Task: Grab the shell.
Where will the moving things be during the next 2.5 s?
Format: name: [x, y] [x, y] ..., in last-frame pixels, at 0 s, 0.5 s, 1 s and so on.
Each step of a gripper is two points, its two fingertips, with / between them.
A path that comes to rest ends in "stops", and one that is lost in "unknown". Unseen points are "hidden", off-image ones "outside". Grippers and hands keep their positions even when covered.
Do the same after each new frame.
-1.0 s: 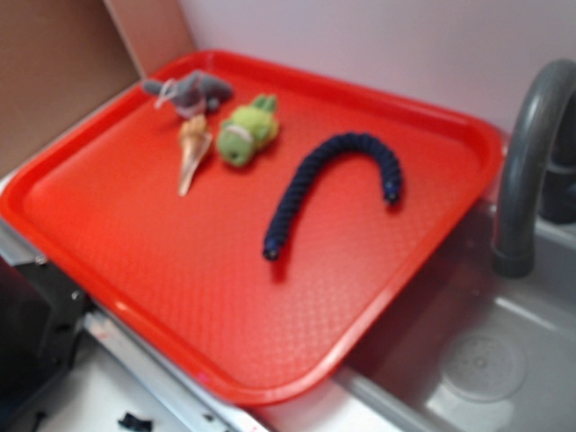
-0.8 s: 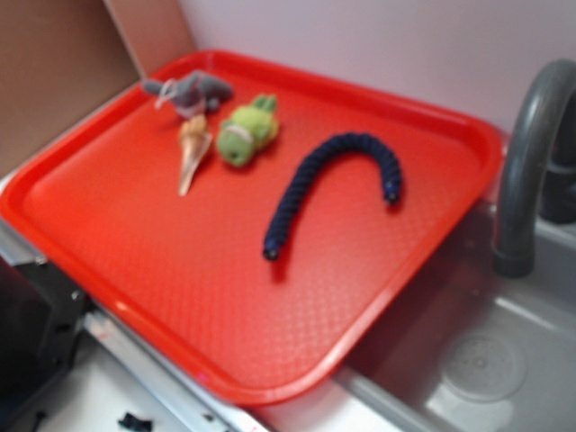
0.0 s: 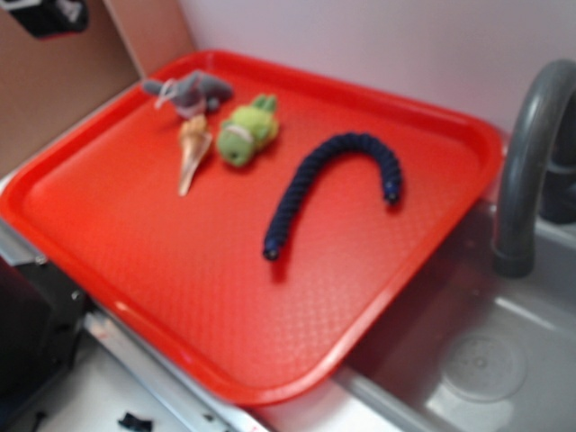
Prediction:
tan spiral shell: [193, 149] [190, 152] [186, 154] [182, 157] [177, 156] [158, 161]
green plush turtle: [248, 131] [250, 135] [253, 138] [256, 141] [267, 139] [263, 145]
black robot gripper: outside outside outside [156, 154]/[222, 147] [157, 150]/[228, 143] [139, 152]/[210, 149]

